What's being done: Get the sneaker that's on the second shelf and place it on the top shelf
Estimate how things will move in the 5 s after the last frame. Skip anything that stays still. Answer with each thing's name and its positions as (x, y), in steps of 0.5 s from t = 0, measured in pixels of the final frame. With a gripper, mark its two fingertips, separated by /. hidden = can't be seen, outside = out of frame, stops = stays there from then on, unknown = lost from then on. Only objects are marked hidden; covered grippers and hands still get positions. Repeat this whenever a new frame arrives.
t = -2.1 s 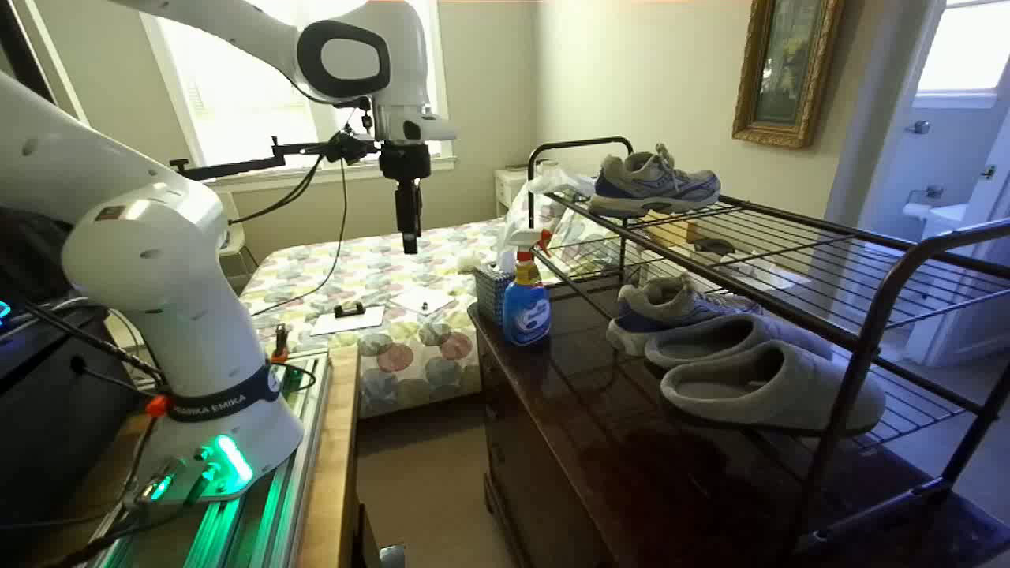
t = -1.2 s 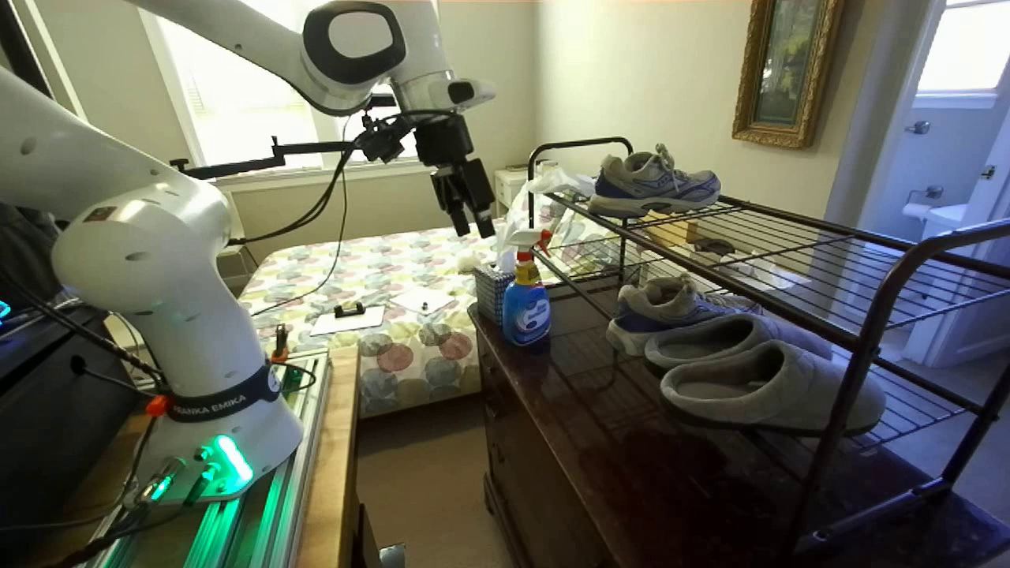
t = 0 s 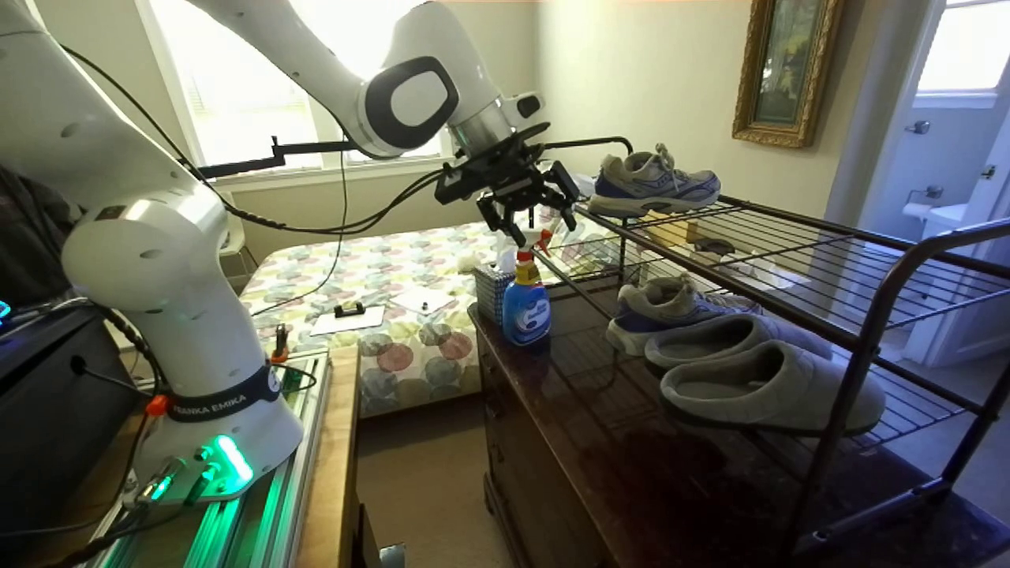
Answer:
gripper: (572, 228)/(526, 244) (596, 218)/(550, 247) (594, 259)/(548, 283) (622, 277)/(572, 300) (642, 269)/(590, 295) (647, 264)/(596, 292) (645, 267)/(596, 294) (648, 276)/(600, 302) (641, 282)/(594, 306) (630, 292)/(580, 317) (631, 290)/(594, 310)

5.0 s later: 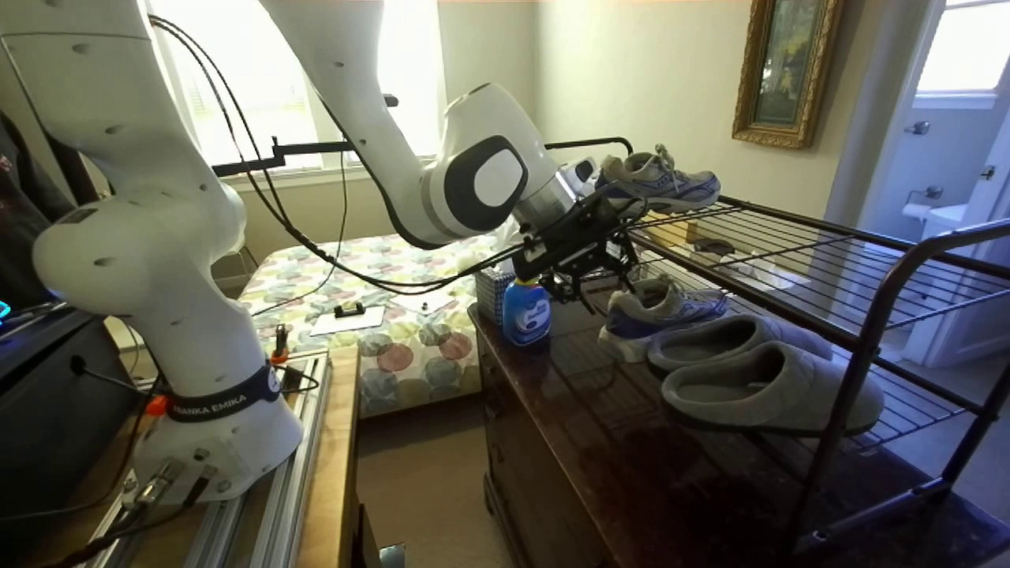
gray and blue sneaker: (663, 316) (663, 316) (663, 316) (659, 314) (645, 309) (605, 308) (594, 315) (583, 318) (570, 259) (537, 154) (543, 123)
gripper: (631, 290)/(594, 310) (629, 292)/(596, 309) (625, 295)/(581, 317) (623, 306)/(604, 316) (605, 320)/(596, 324) (563, 315)/(554, 319) (548, 323)/(537, 326) (529, 304)/(517, 306) (497, 244)/(486, 247) (445, 139)/(436, 148) (449, 117)/(440, 127)

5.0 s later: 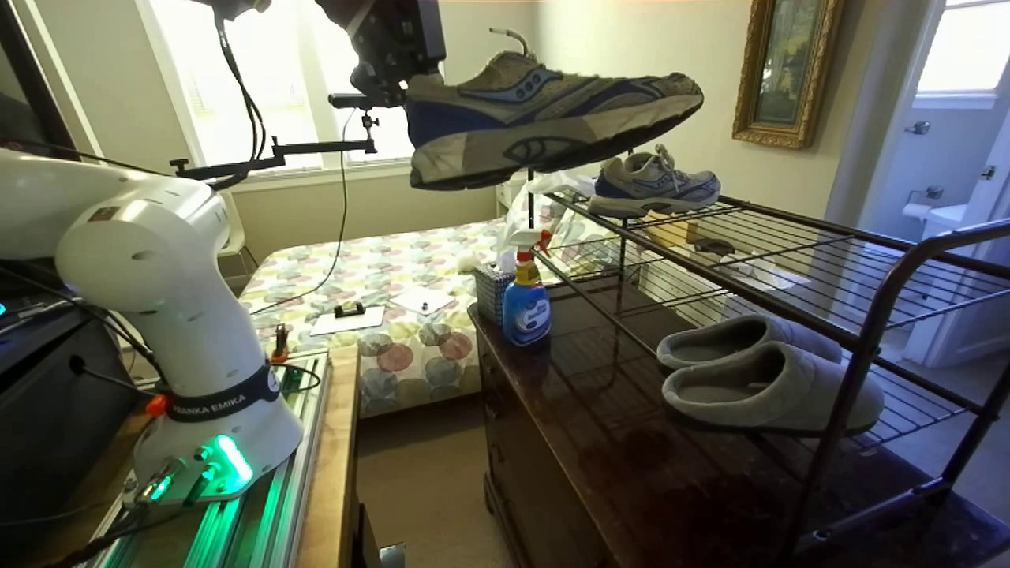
gray and blue sneaker: (543, 123) (562, 110) (646, 40) (689, 30) (677, 60) (679, 90) (681, 120) (683, 139) (689, 155) (689, 177) (676, 189)
gripper: (449, 117)/(440, 127) (467, 112)/(457, 122) (565, 38)/(553, 52) (621, 32)/(607, 44) (623, 48)/(610, 57) (621, 89)/(608, 95) (622, 130)/(611, 134) (635, 128)/(623, 132) (641, 145)/(629, 149) (644, 168)/(634, 170) (632, 164)/(615, 166)

